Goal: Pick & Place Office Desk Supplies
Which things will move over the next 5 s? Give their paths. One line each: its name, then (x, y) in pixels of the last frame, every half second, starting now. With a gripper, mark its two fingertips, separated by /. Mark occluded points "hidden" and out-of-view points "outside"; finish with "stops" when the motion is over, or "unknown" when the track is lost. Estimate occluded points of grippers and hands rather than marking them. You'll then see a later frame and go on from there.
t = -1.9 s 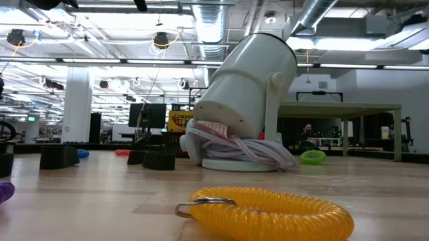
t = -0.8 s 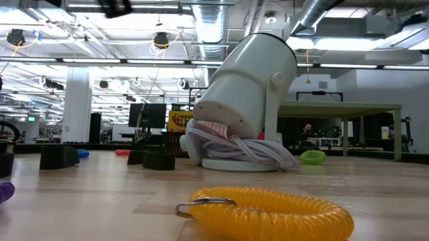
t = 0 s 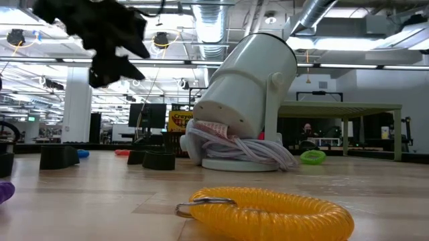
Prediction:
black elastic band loop: (139, 157) (139, 157) (137, 157) (137, 141) (150, 99) (178, 54) (206, 10) (211, 1) (211, 1) (210, 1) (206, 1)
robot's left gripper: (144, 78)/(149, 58) (132, 134)/(145, 127) (127, 156)/(141, 151) (135, 152)/(136, 151) (174, 76)/(174, 75) outside outside outside outside outside outside
robot's right gripper: outside/(323, 3) outside/(323, 1) outside/(322, 2) outside/(323, 1) outside/(323, 1) outside outside outside outside outside outside

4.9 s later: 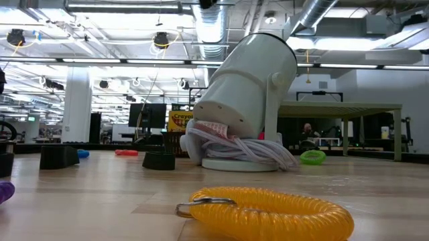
robot's left gripper: outside outside (176, 18)/outside (185, 21)/(185, 5) (192, 14)/outside (197, 9)/outside stops

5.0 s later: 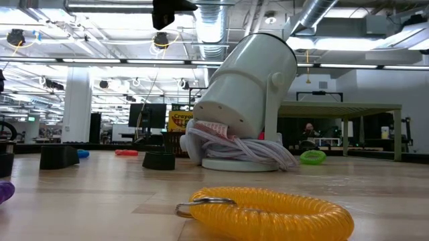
black elastic band loop: (59, 157) (59, 157) (59, 157) (63, 154) (85, 136) (107, 118) (150, 77) (194, 36) (220, 11) stops
robot's left gripper: (197, 9)/outside (174, 15)/outside (100, 85)/(104, 71) (65, 137)/(83, 126) (62, 162)/(78, 153) (120, 127)/(120, 127) (208, 2)/(208, 2) outside outside outside outside
robot's right gripper: outside outside (421, 6)/outside (388, 10)/(406, 19) (386, 10)/(404, 20) (383, 10)/(398, 20) outside outside outside outside outside

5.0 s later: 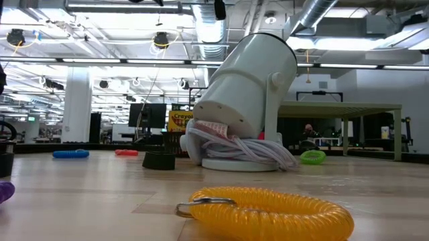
robot's left gripper: outside outside outside outside outside outside outside (131, 35)/(130, 24) (146, 96)/(135, 84) (160, 150)/(151, 145) (158, 163)/(157, 161)

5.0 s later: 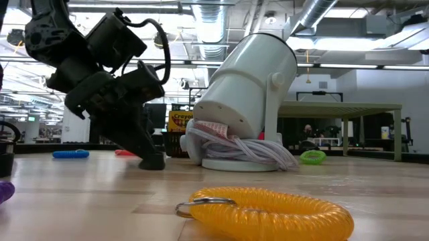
black elastic band loop: (152, 161) (155, 84) (165, 42) (182, 13) (202, 3) (203, 4) (205, 3) (204, 2) (199, 0) hidden hidden
robot's left gripper: (158, 163)/(157, 161) (156, 89)/(156, 89) outside outside outside outside outside outside outside outside outside

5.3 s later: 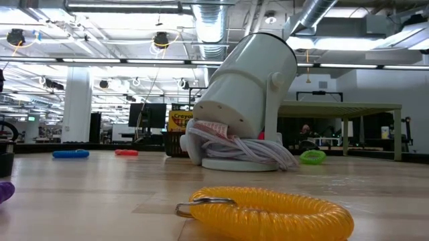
robot's left gripper: outside outside outside outside outside outside outside outside outside (85, 49)/(94, 38) outside/(11, 98)
robot's right gripper: outside outside outside outside outside outside outside outside outside outside/(389, 24) outside/(362, 20)

